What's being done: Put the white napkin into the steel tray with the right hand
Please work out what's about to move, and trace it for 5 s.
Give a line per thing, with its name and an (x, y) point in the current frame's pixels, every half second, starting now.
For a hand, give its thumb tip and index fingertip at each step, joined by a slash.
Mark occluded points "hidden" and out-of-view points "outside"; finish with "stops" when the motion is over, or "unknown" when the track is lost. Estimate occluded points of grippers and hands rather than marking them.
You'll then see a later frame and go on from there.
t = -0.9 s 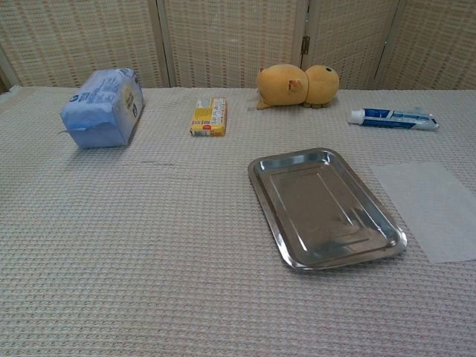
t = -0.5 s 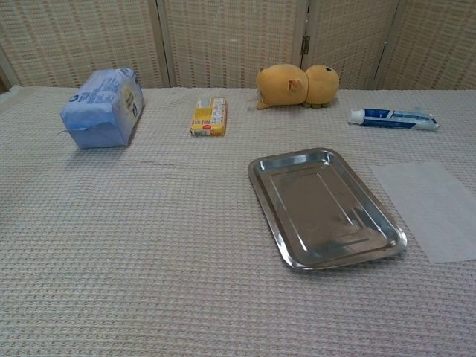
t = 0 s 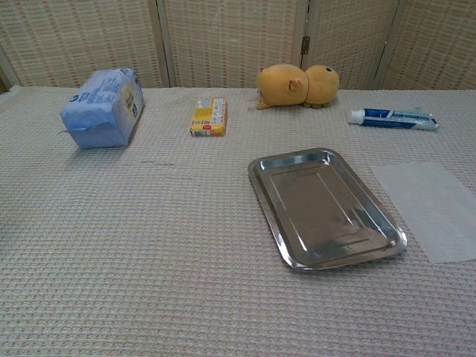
white napkin: (437, 208) (437, 208) (437, 208) (437, 208) (437, 208) (437, 208) (437, 208) (440, 210) (435, 191) (425, 151) (388, 110)
right robot hand: outside outside outside outside (475, 264)/(468, 212) (475, 264)/(451, 211) (475, 261)/(450, 213) (475, 242)/(465, 222) (473, 209)/(467, 201) (452, 148)/(448, 143) (403, 97)/(400, 94)

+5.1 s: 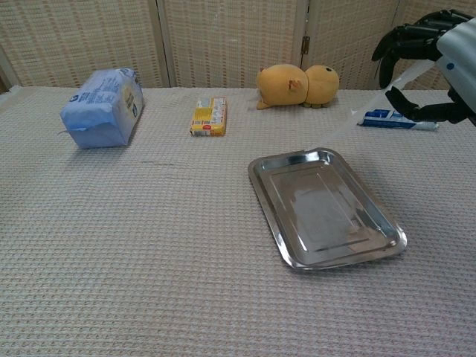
white napkin: (373, 103) (331, 152) (327, 174) (326, 192) (321, 205) (321, 201) (312, 207) (314, 201) (316, 205) stops
right robot hand: (386, 91)/(383, 89) (345, 141)/(341, 138) (352, 179)/(347, 173) (366, 216)/(325, 165) (345, 249)/(306, 178) (356, 234)/(301, 168) (338, 245)/(294, 192) (344, 238)/(296, 185) (357, 238)/(303, 189) (365, 222)/(310, 170) outside

